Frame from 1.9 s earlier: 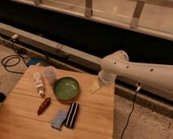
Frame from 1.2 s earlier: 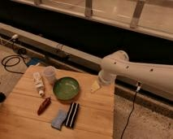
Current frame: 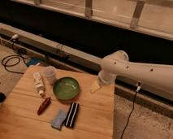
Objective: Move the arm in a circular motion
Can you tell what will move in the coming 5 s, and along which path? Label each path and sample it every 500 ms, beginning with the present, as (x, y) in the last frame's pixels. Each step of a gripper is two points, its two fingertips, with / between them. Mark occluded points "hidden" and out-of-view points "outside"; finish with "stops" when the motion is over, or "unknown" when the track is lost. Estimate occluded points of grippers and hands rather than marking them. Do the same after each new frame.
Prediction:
robot's right gripper: (92, 92)/(107, 83) (91, 88)/(105, 79) (83, 74)/(95, 64) (72, 75)/(83, 62) (64, 90)/(74, 74) (70, 100)/(82, 84) (83, 91)/(96, 78) (87, 76)/(99, 65) (84, 72)/(95, 61) (80, 83)/(89, 69) (83, 100)/(94, 83)

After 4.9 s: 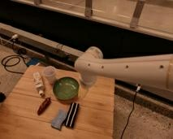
robot's right gripper: (81, 97)/(91, 81) (86, 98)/(98, 83) (89, 82)/(101, 70) (79, 70)/(89, 58) (73, 75)/(82, 62) (72, 93)/(82, 77) (82, 100)/(94, 84) (85, 85)/(97, 71) (78, 71)/(88, 59) (75, 76)/(85, 63) (78, 95)/(88, 79)

